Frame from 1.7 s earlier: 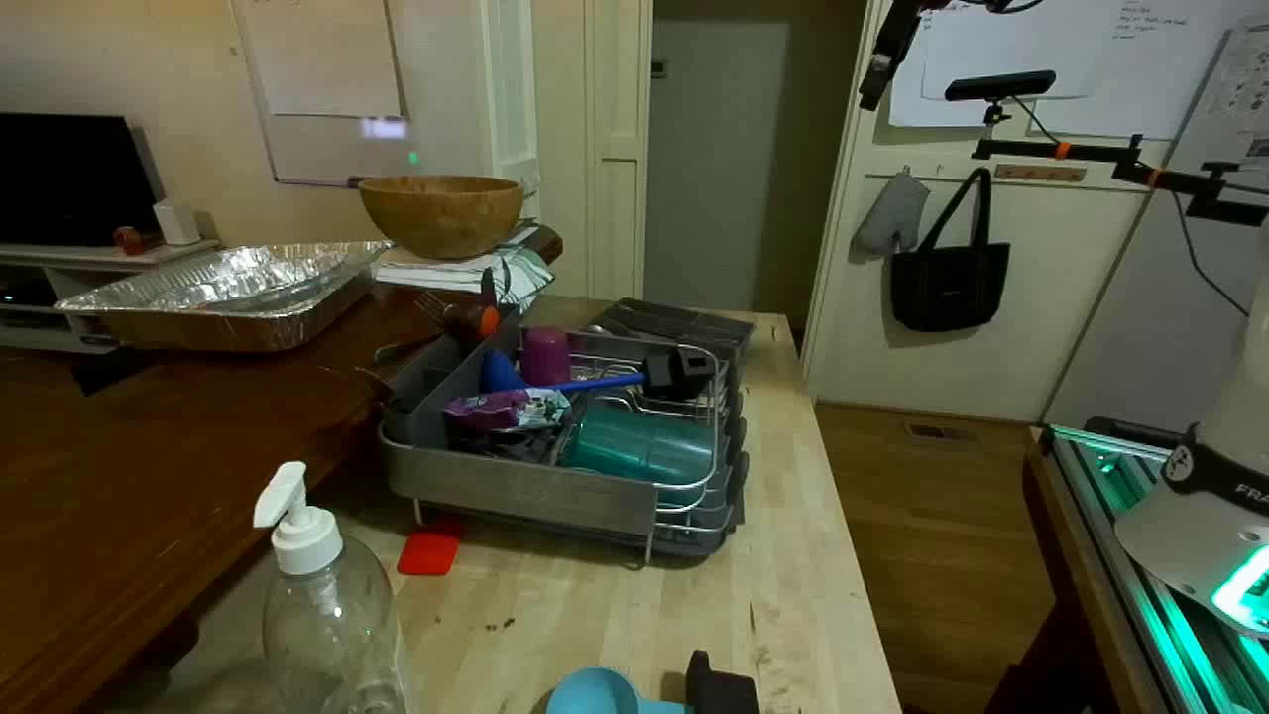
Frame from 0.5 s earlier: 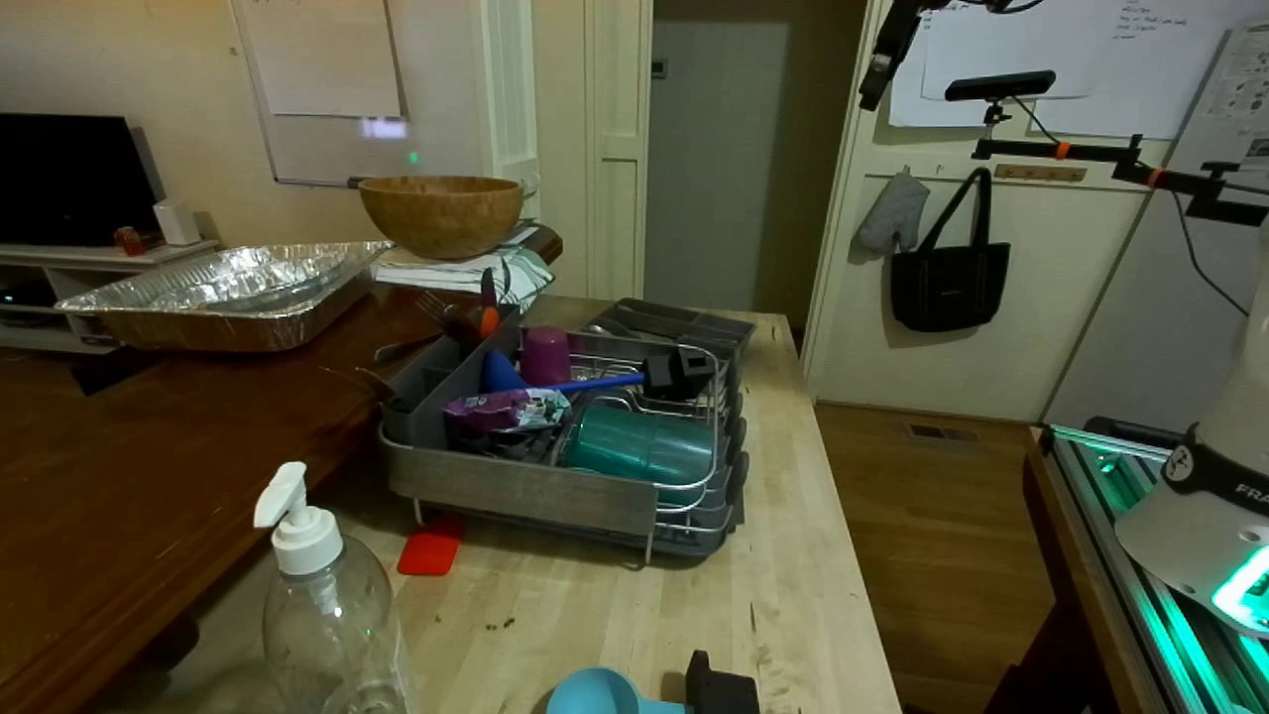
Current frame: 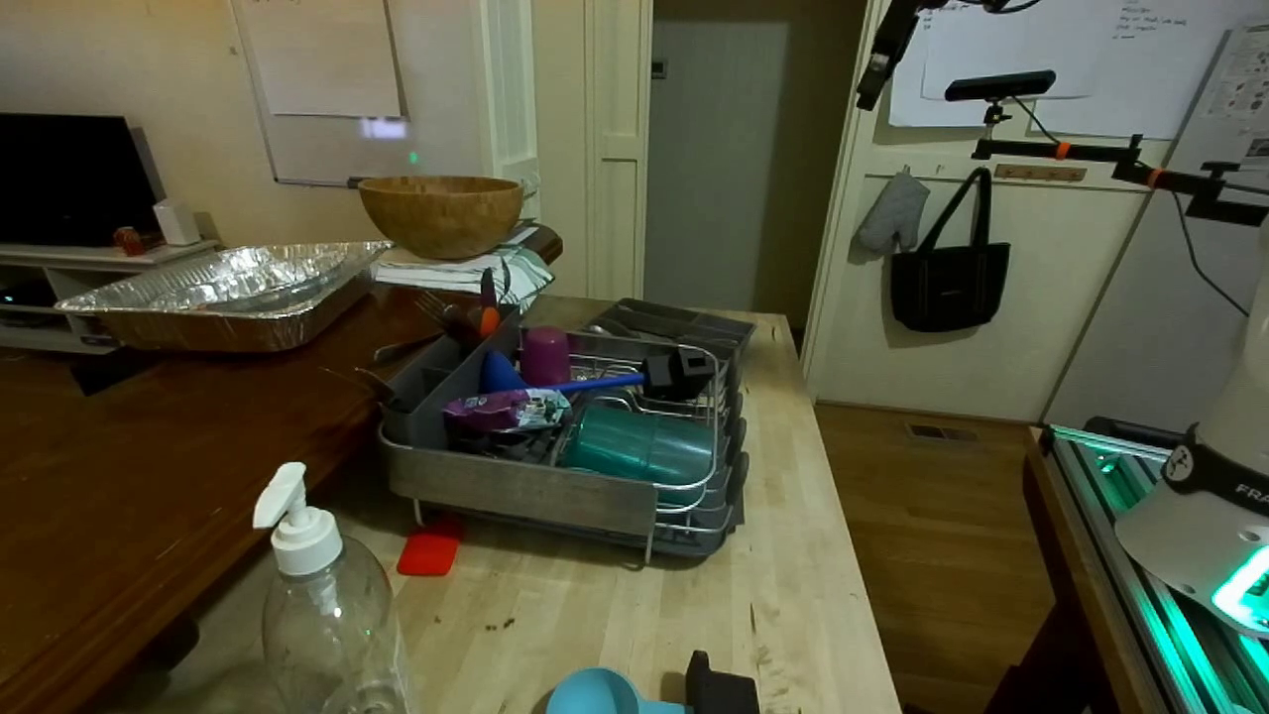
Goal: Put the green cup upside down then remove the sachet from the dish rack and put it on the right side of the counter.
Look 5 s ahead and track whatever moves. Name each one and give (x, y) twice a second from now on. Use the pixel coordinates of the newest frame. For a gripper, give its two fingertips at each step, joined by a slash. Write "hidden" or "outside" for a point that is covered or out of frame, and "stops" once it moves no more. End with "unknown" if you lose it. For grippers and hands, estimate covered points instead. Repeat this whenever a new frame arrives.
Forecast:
green plastic cup: (637, 446) (637, 446) (637, 446) (637, 446) (637, 446) (637, 446) (637, 446) (637, 446) (637, 446) (635, 441) (596, 415)
gripper: (863, 109)/(865, 98) (792, 146)/(807, 139) (746, 210)/(768, 209) (736, 221)/(760, 221) (681, 293)/(691, 307) (641, 363)/(640, 392) (629, 374)/(622, 407) (608, 381)/(590, 414) (600, 404)/(582, 442) (585, 412)/(571, 445) (562, 377)/(543, 406)

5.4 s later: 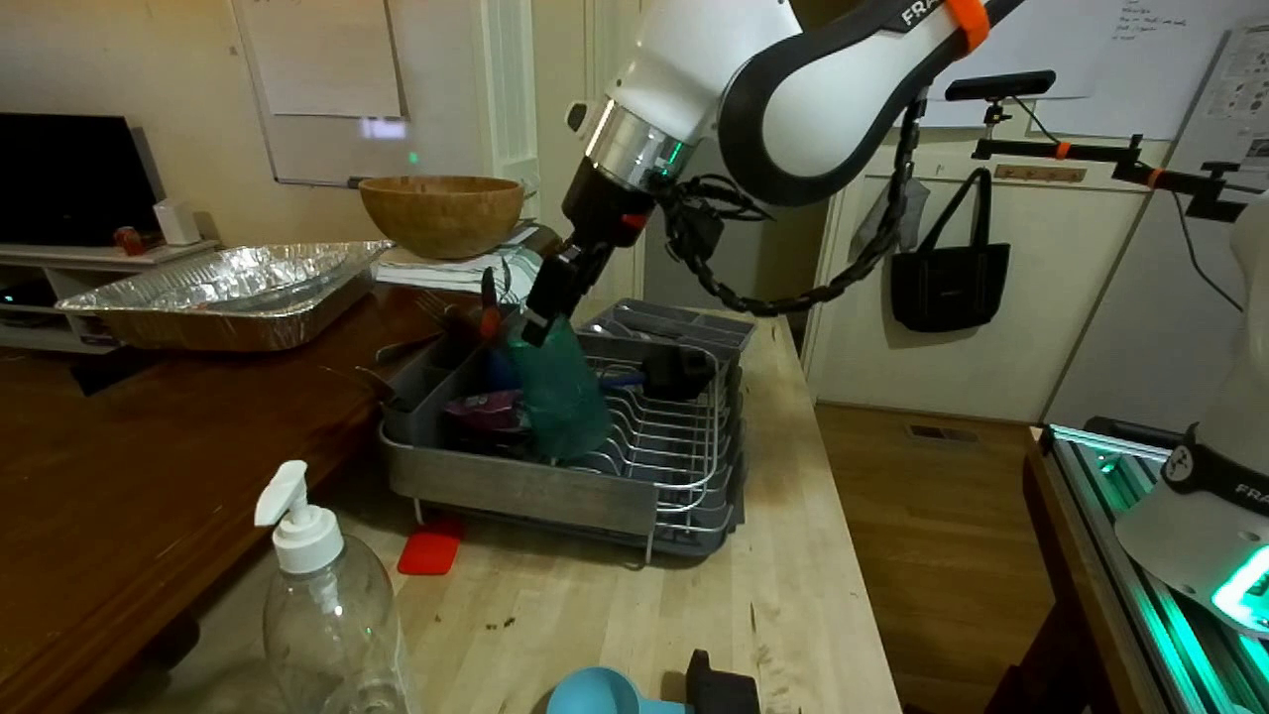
green plastic cup: (557, 389) (557, 418) stops
gripper: (555, 320)/(532, 343) (547, 325)/(525, 347) (563, 337)/(539, 363) (619, 300)/(596, 331) (648, 352)/(654, 390) (641, 353)/(658, 393) (622, 349)/(667, 388) (621, 347)/(666, 385) (580, 328)/(637, 369) (567, 336)/(634, 368) (567, 346)/(635, 376)

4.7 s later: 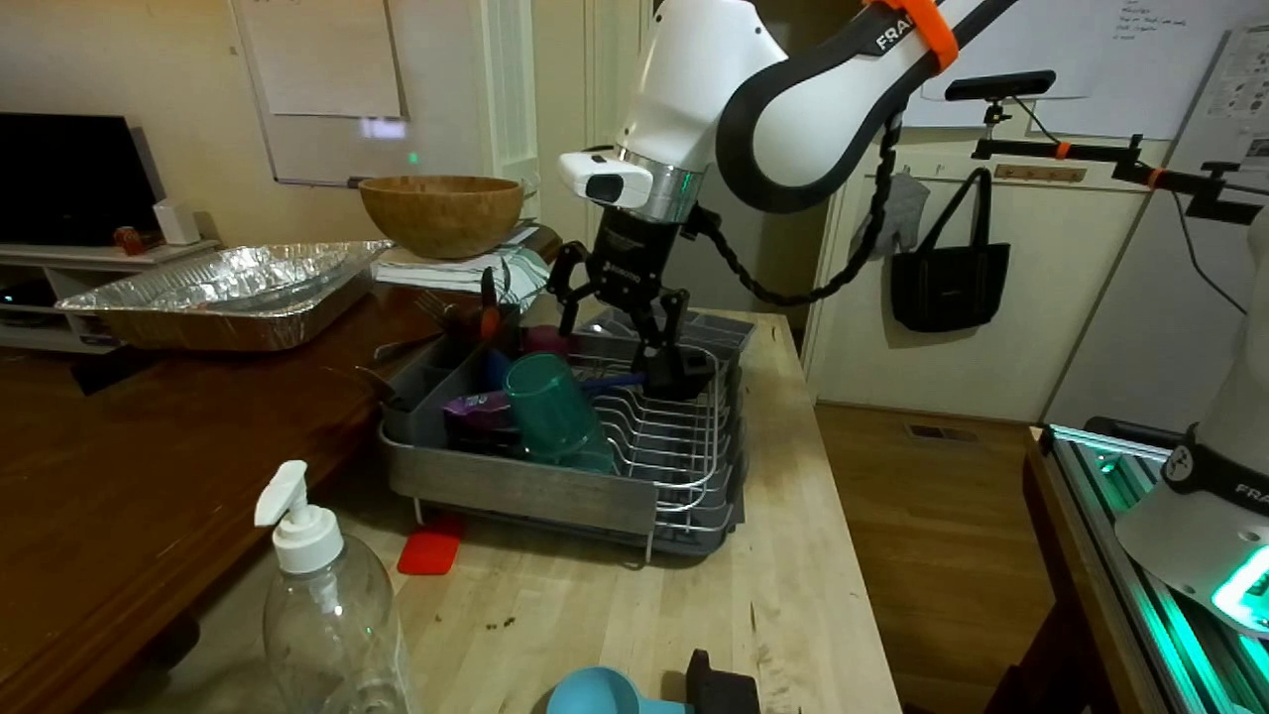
green plastic cup: (559, 420) (559, 420) (559, 420) (559, 420) (558, 419) (558, 418) (567, 420) (582, 422) stops
purple sachet: (508, 411) (508, 411) (508, 411) (508, 411) (507, 414) (506, 416) (508, 385) (526, 304) (579, 244) (653, 275) (728, 305)
blue ladle: (553, 379) (553, 379) (553, 379) (553, 379) (553, 380) (553, 378) (555, 366) stops
gripper: (566, 336)/(633, 369) (569, 356)/(635, 383) (538, 361)/(604, 385) (528, 366)/(594, 390) (519, 396)/(573, 416) (517, 405)/(535, 412) (528, 381)/(531, 382) (539, 292)/(542, 294) (601, 220)/(603, 222) (693, 242)/(694, 244) (783, 305)/(784, 307)

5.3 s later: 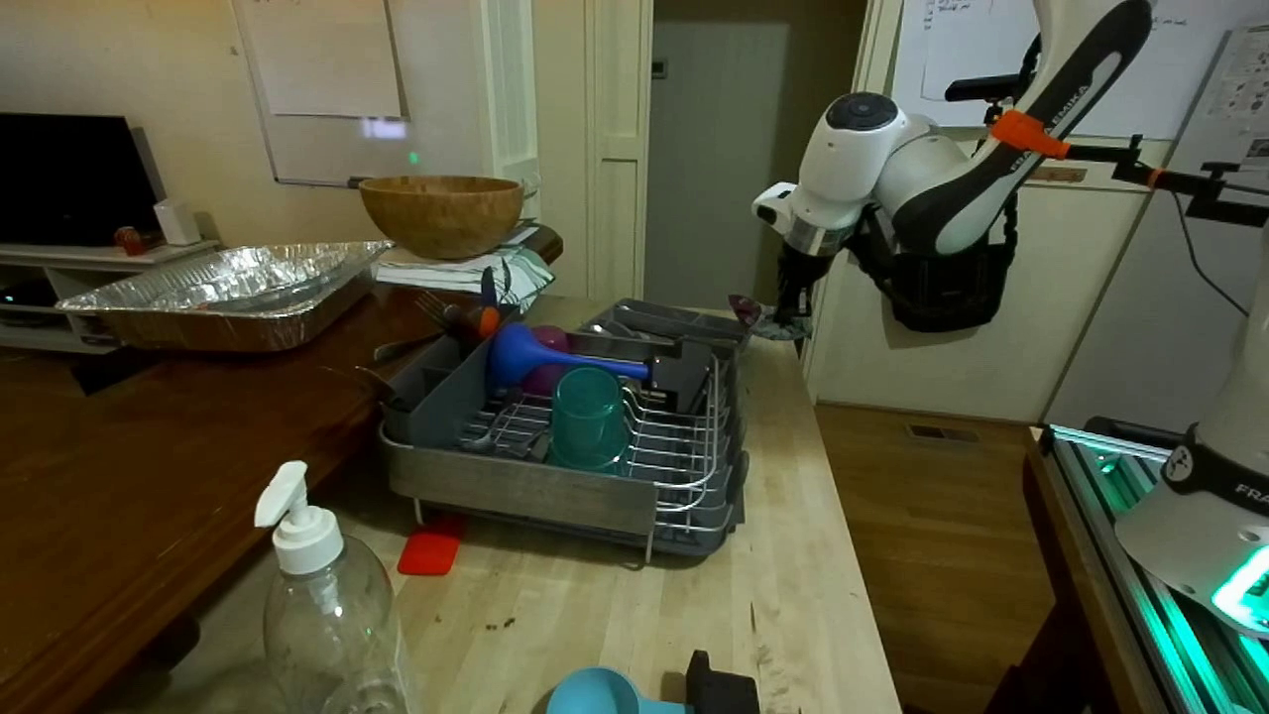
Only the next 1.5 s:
purple sachet: (767, 321) (778, 302) (770, 296) (754, 298)
gripper: (778, 317)/(778, 319) (786, 300)/(786, 302) (777, 279)/(777, 280) (757, 294)/(758, 295)

